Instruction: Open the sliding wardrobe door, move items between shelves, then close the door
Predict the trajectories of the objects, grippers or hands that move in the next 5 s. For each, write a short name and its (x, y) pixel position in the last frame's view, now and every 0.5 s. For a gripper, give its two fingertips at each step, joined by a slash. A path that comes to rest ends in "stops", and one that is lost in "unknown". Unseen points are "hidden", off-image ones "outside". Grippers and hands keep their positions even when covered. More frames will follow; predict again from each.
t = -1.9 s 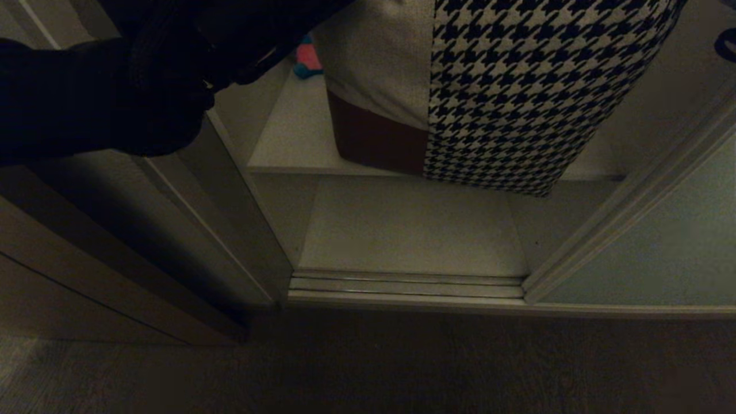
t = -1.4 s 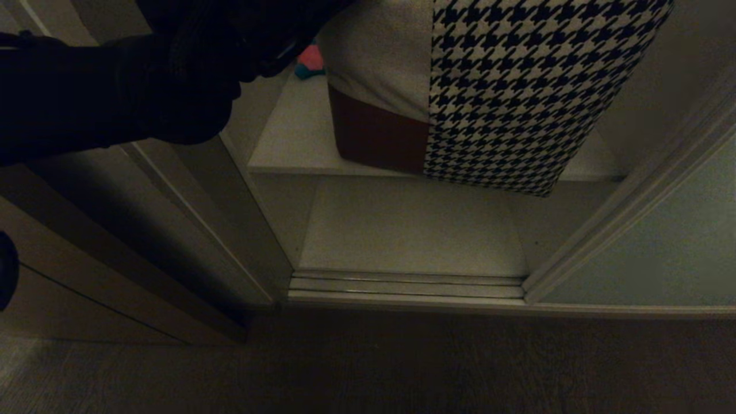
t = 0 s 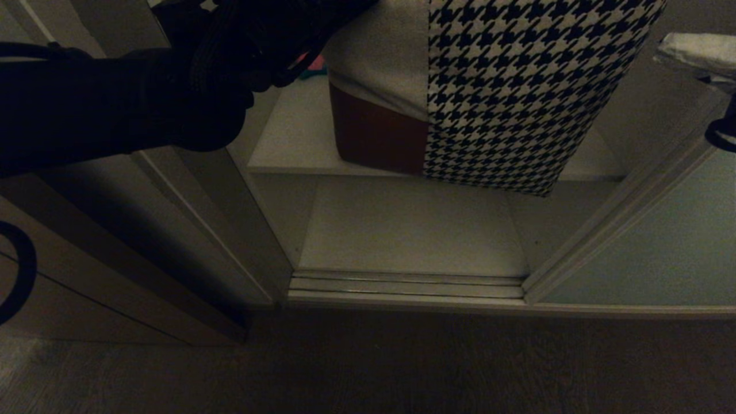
houndstooth, brown and grey patchwork cushion: (476, 53) (473, 52) (470, 51) (466, 50) (464, 49) (462, 48) (462, 48) (463, 50) (461, 61) (458, 72) (456, 82)
robot's left gripper: outside outside outside outside outside outside outside outside outside outside (356, 42)/(436, 17)
robot's right gripper: (667, 43)/(665, 44) (572, 71)/(572, 73) (572, 59)/(572, 60) (542, 51)/(542, 52) (537, 52)/(537, 52) (536, 56)/(536, 57) (534, 58)/(535, 59) (530, 51)/(530, 51) (535, 51)/(535, 51) (561, 46)/(561, 46) (592, 86)/(593, 87)

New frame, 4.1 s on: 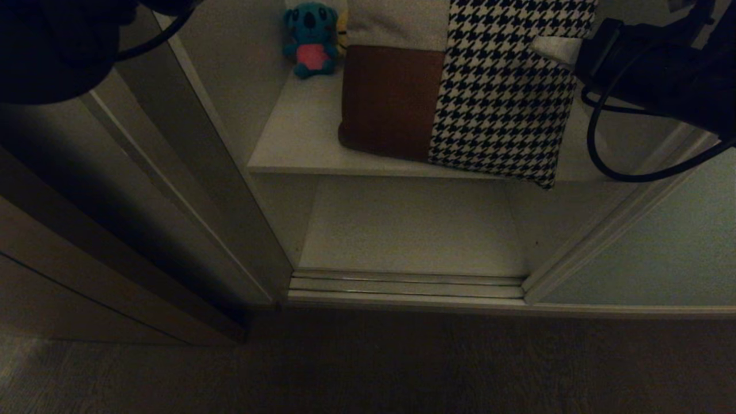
houndstooth, brown and grey patchwork cushion: (460, 64) (458, 74) (456, 84) (454, 91) stops
robot's left gripper: outside outside (359, 49)/(438, 26) (380, 80)/(418, 72) (331, 94)/(333, 94) (213, 173)/(214, 172) (77, 262)/(79, 262) outside outside outside outside
robot's right gripper: (538, 46)/(539, 46) (572, 55)/(573, 56) (596, 87)/(597, 87) (604, 99)/(605, 100) (626, 119)/(627, 119) (733, 186)/(733, 187) outside outside outside stops

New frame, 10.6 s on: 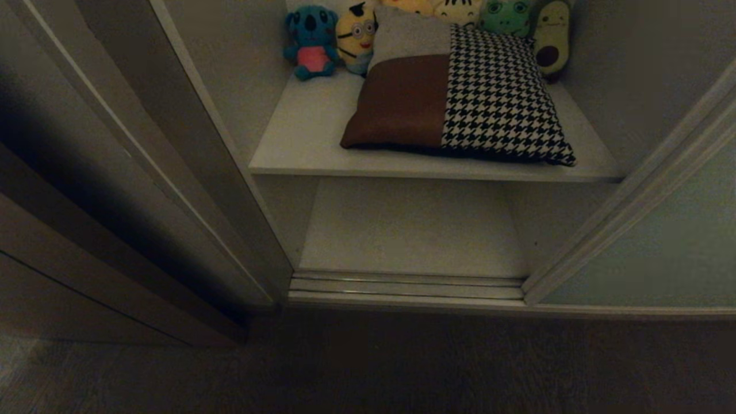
pale green sliding wardrobe door: (673, 230) (673, 230) (673, 230) (673, 230) (673, 230) (673, 230) (673, 230) (672, 229) (668, 227) (655, 212) (631, 188)
robot's right gripper: outside outside outside outside outside outside outside outside (733, 122)/(734, 123) (692, 121)/(693, 121) (598, 121)/(599, 121)

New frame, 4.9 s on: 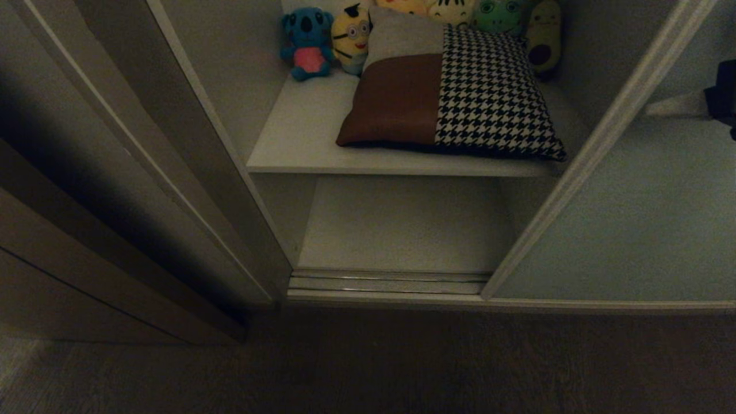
pale green sliding wardrobe door: (642, 193) (601, 174) (561, 155) (513, 142) (461, 134) (431, 131) (441, 132) (456, 134) (462, 134) (448, 133) (432, 131)
robot's right gripper: (623, 120)/(623, 120) (584, 126)/(584, 126) (722, 179)/(722, 179) outside outside outside outside outside outside outside outside

